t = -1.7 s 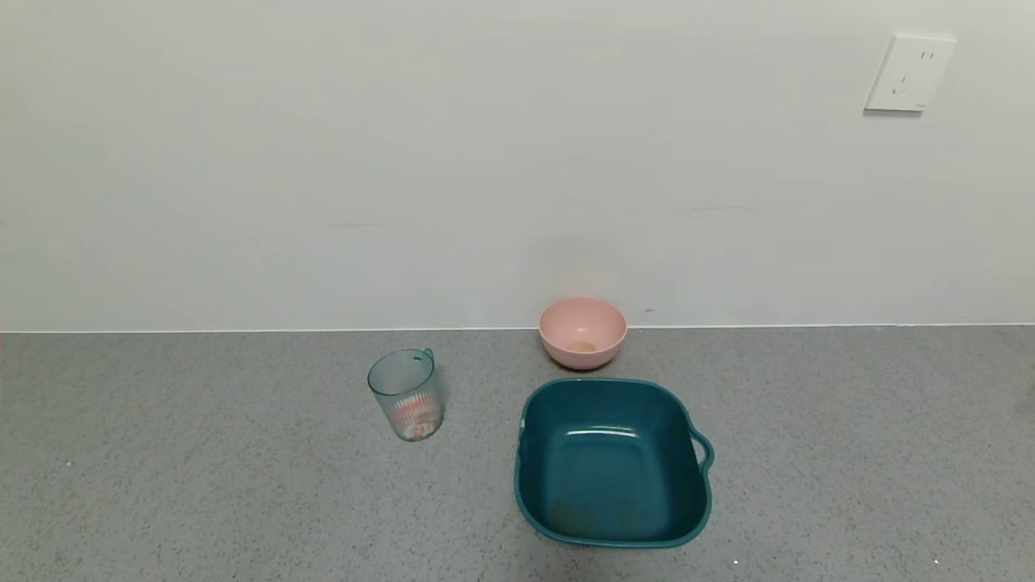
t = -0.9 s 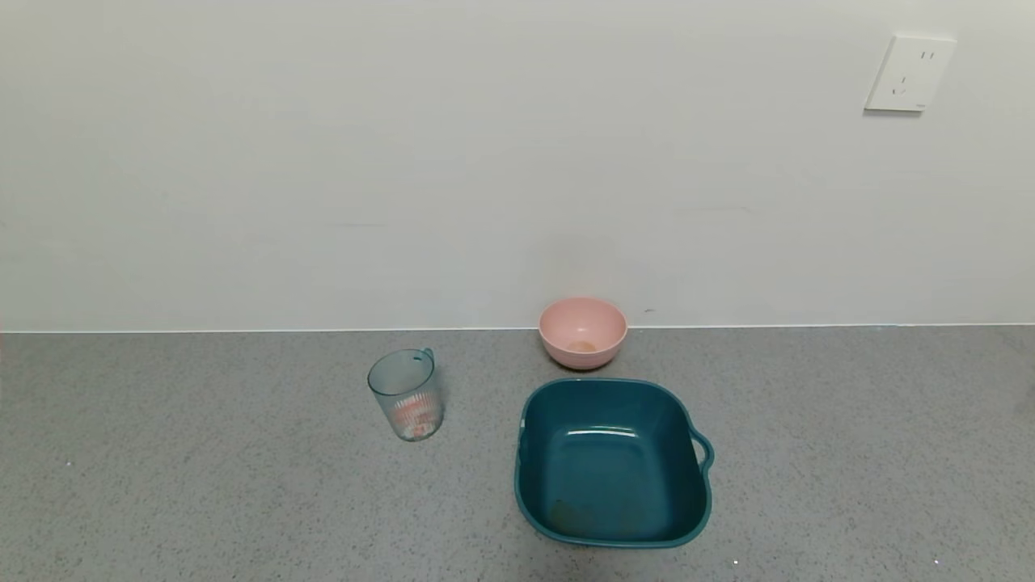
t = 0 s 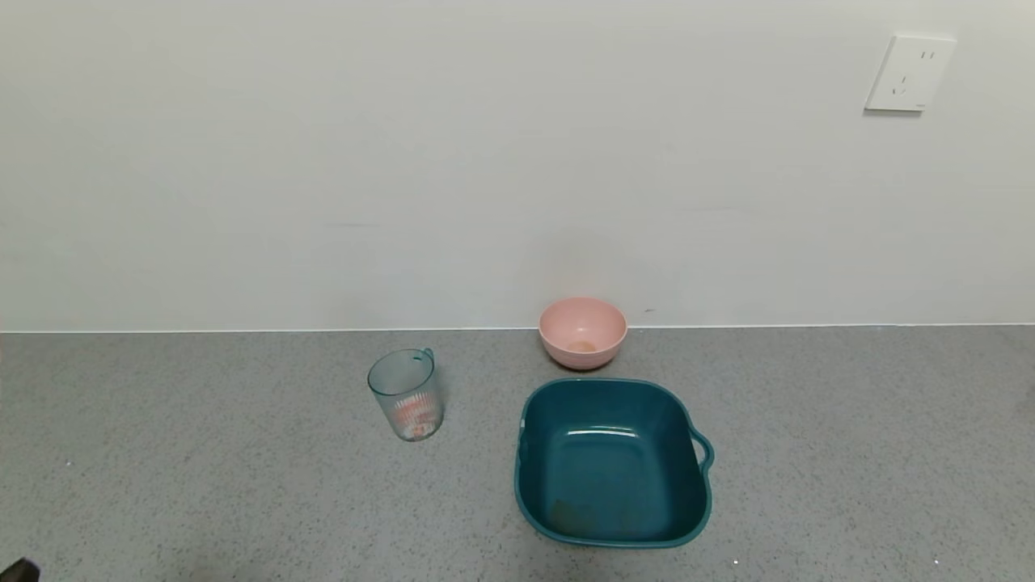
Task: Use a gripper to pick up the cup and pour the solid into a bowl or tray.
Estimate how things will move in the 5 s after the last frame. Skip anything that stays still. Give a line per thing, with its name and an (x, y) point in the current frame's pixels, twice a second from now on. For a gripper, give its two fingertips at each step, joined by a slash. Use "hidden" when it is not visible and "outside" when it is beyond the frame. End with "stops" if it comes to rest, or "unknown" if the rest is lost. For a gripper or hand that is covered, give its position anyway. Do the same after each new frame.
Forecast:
robot's left gripper: outside/(12, 558) (66, 363)/(186, 372) (161, 343)/(264, 347) (175, 333)/(273, 335) (264, 347)/(348, 354) (329, 392)/(405, 406) (342, 414)/(416, 430) (354, 423)/(426, 438) (370, 423)/(437, 437) (373, 405)/(439, 417) (378, 391)/(443, 402)

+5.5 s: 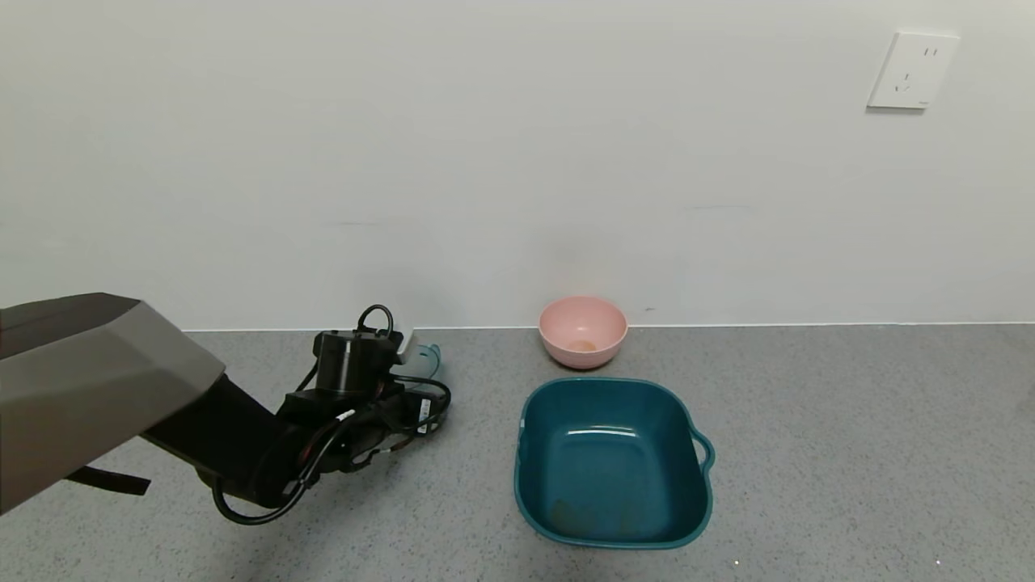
translucent blue ribbed cup: (411, 390) (406, 386) (400, 379) (403, 344) (431, 322) (460, 317) (473, 302) (472, 285) (481, 289) (494, 330) (506, 349)
robot's left gripper: (386, 388)/(439, 397) (389, 389)/(437, 397) (375, 380)/(424, 391) (372, 338)/(422, 354) (402, 308)/(450, 332) (427, 303)/(471, 339) (439, 285)/(475, 336) (435, 258)/(458, 320) (456, 248)/(467, 317) (484, 286)/(482, 356) (499, 302)/(483, 370)

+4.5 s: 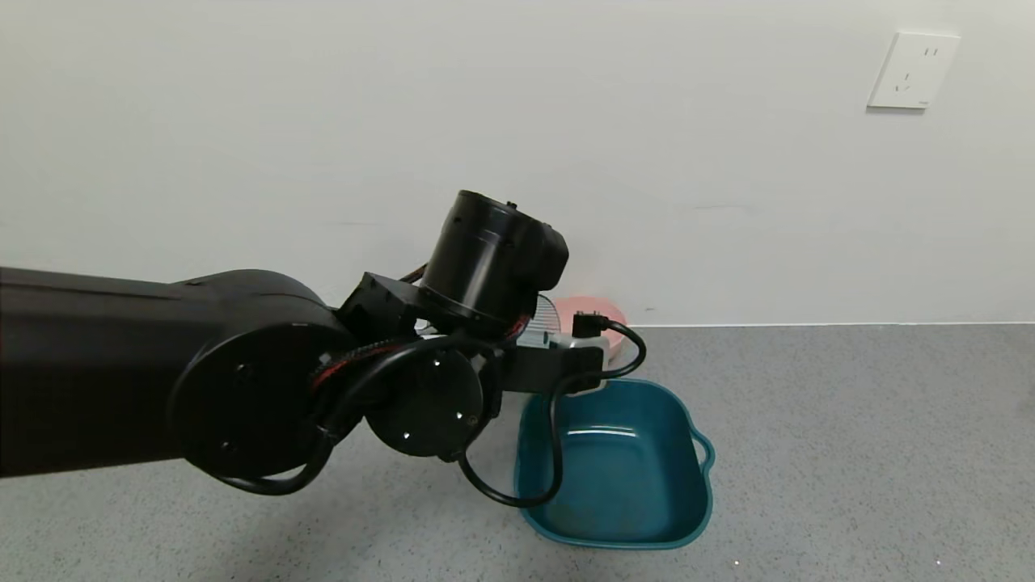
translucent blue ribbed cup: (495, 333) (507, 350) (522, 365) (533, 376) (533, 379) (533, 382) (532, 385) (528, 390) (526, 394) (506, 383) (459, 359)
small orange and white pieces: hidden hidden hidden (503, 367) (509, 374) (508, 381) (509, 390) hidden hidden hidden hidden
robot's left gripper: (486, 288)/(483, 358) (499, 302)/(482, 370) (524, 322)/(498, 387) (543, 336)/(509, 398) (544, 335)/(504, 395) (546, 336)/(503, 394) (547, 341)/(501, 399) (547, 346)/(498, 401) (546, 352)/(493, 405) (551, 342)/(501, 398) (514, 308)/(478, 375)

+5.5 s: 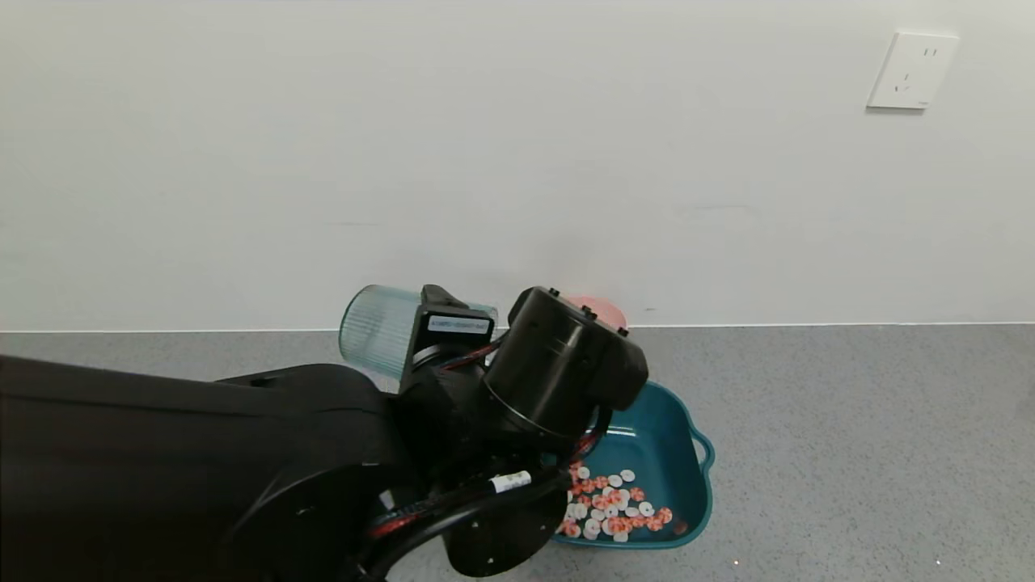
translucent blue ribbed cup: (416, 336) (366, 342) (336, 346) (346, 373) (353, 381) (359, 388) hidden hidden hidden hidden hidden
robot's left gripper: (426, 292)/(410, 366) (341, 301)/(361, 372) (276, 317)/(332, 372) (279, 348)/(350, 377) (305, 381)/(376, 393) (329, 398)/(394, 406) (342, 423)/(402, 431) (344, 433)/(403, 442) (345, 434)/(403, 443) (337, 435)/(405, 446) (331, 435)/(406, 447)

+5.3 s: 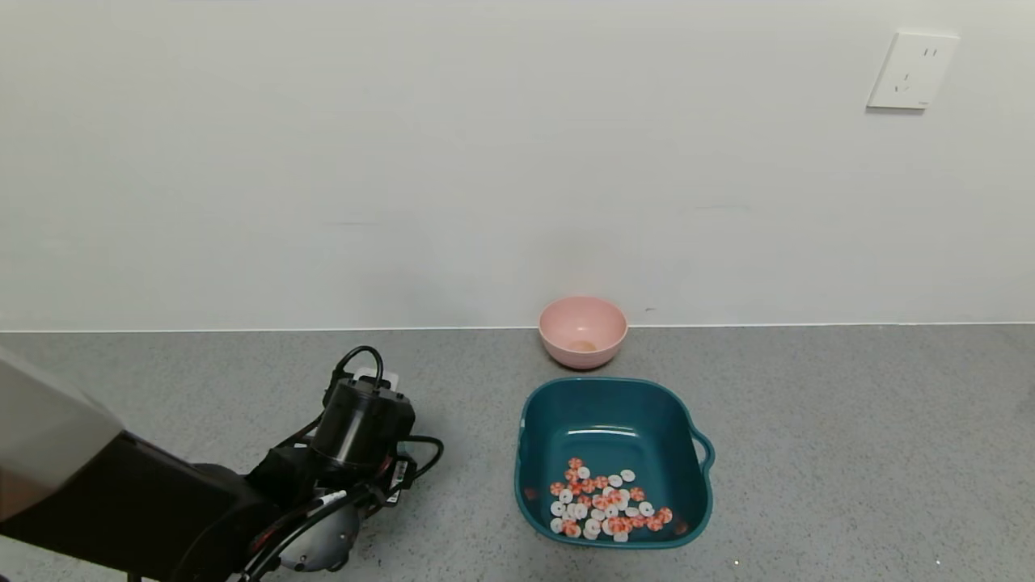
robot's left gripper: (318, 438)/(398, 451) (291, 443)/(379, 456) (239, 437)/(341, 454) (138, 439)/(270, 452) (26, 474)/(185, 482) (9, 486)/(161, 484) outside/(108, 551) outside outside outside outside

